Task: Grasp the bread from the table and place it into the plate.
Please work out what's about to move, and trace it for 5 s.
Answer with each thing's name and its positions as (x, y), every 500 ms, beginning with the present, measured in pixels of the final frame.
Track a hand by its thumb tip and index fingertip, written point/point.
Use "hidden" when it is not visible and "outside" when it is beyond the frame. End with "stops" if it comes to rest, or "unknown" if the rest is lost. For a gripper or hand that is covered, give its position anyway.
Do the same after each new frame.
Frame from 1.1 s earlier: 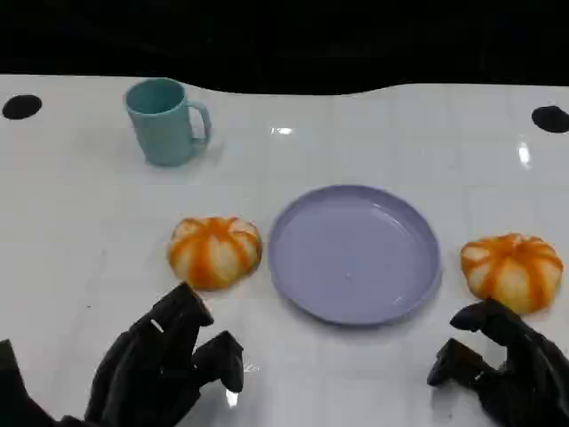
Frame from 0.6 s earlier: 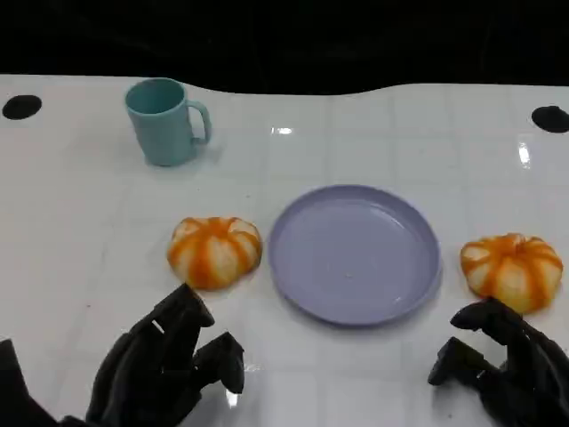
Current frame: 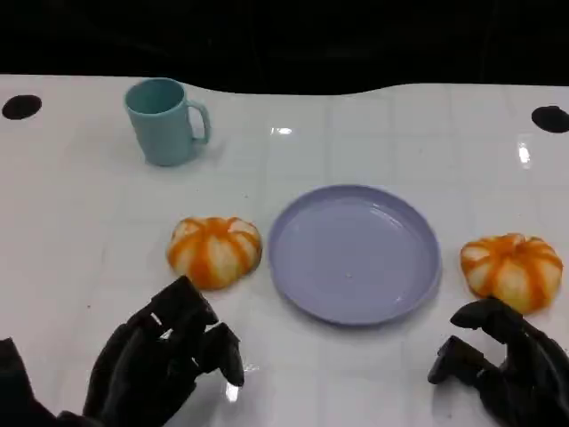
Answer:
orange striped bread roll: (214, 253) (214, 253) (214, 253) (212, 252) (215, 247) (219, 245) (217, 213) (256, 175) (307, 182) (347, 215) (361, 268)
left robot hand: (239, 383)/(215, 321) (248, 310)/(262, 235) (215, 302)/(248, 196) (223, 294)/(258, 211) (220, 282)/(244, 211) (220, 274)/(246, 217) (222, 244)/(237, 193) (258, 208)/(275, 155) (302, 212)/(329, 163) (336, 240)/(373, 197) (341, 234)/(380, 190)

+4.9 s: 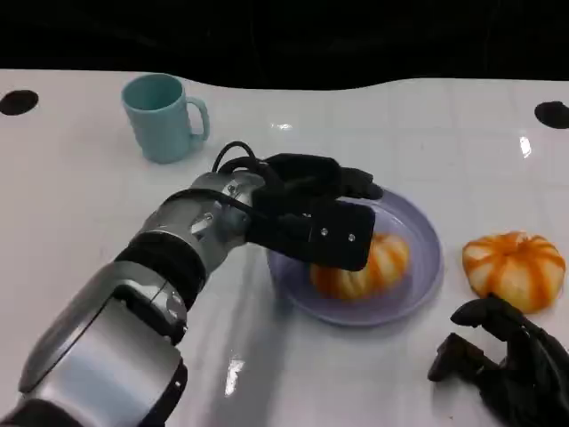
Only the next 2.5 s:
orange striped bread roll: (360, 265) (364, 278) stops
left robot hand: (341, 236)/(381, 194) (340, 225)/(373, 176) (310, 196)/(341, 137) (299, 266)/(281, 200) (257, 364)/(228, 295) (258, 397)/(229, 325)

